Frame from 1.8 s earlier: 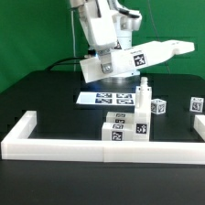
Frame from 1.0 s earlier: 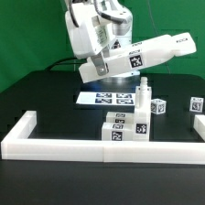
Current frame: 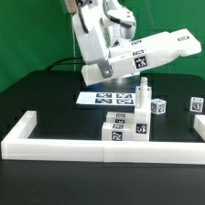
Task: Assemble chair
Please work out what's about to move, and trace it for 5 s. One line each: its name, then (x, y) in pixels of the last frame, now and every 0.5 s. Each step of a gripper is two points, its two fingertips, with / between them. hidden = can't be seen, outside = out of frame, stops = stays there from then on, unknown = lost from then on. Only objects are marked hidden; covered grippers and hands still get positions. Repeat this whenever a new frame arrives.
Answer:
white chair backrest: (141, 56) (141, 57) (144, 60) (151, 66) (157, 61) (159, 60) (167, 63) (166, 65) (164, 66) (162, 65) (159, 63)
gripper: (108, 70)/(108, 75) (108, 72)/(108, 77) (110, 74)/(110, 79) (116, 77)/(117, 81) (122, 71)/(123, 75) (124, 70)/(126, 73) (133, 71)/(135, 75) (132, 71)/(135, 75) (130, 72)/(133, 75) (129, 73)/(131, 75) (124, 70)/(124, 72)

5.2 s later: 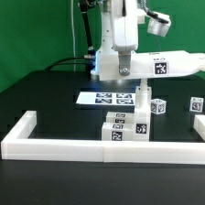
white chair backrest: (159, 65) (157, 65) (158, 67) (157, 69) (159, 71) (161, 72) (161, 73) (162, 73) stops
gripper: (124, 71)/(125, 74) (122, 72)/(121, 75) (124, 74)/(123, 77) (122, 76)/(121, 78) (124, 78)/(124, 80) (127, 80)/(127, 82) (127, 80)/(128, 82) (128, 80)/(128, 82) stops

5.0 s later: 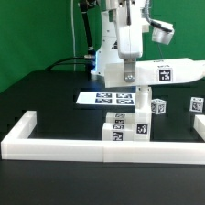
white chair backrest: (163, 72) (163, 72) (164, 73) (165, 73) (164, 74) (164, 74) (164, 74) (165, 74) (164, 74) (162, 77) (163, 78)

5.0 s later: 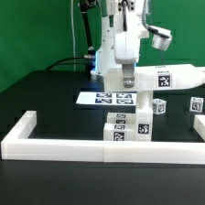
white chair backrest: (163, 78) (161, 80) (162, 81) (162, 81) (161, 87) (160, 90) (158, 93) (157, 96) stops
white chair seat with legs: (134, 119) (132, 119) (132, 119) (132, 120) (133, 120) (131, 120) (130, 119) stops
gripper: (129, 83)/(129, 86) (128, 87)/(128, 89) (128, 87)/(129, 90) (129, 87)/(131, 89) (130, 92)/(133, 95) (127, 100)/(129, 103) (126, 102)/(128, 105) (118, 99)/(124, 106) (118, 95)/(124, 101) (127, 71)/(134, 74) (132, 71)/(139, 74)

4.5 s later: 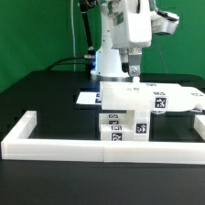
gripper: (127, 71)/(134, 74) (132, 71)/(139, 74) (166, 68)/(182, 70) (173, 68)/(193, 70) (190, 72)/outside (198, 76)/outside (194, 88)/outside (193, 90)/outside (192, 96)/outside (189, 97)/outside (185, 100)/outside

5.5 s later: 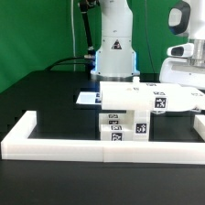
white cube nut: (195, 105) (195, 105) (190, 95) (182, 85) (175, 79) (163, 72) (152, 65) (145, 59) (138, 58) (136, 59) (136, 62)
gripper: (189, 104)/(203, 107) (191, 105)/(202, 106) (189, 96)/(201, 97) (170, 79)/(182, 80) (169, 79)/(181, 80) (150, 70)/(163, 70) (147, 68)/(160, 69) (140, 59)/(154, 59) (133, 58)/(148, 58) (126, 59)/(141, 60) (127, 63)/(143, 63)

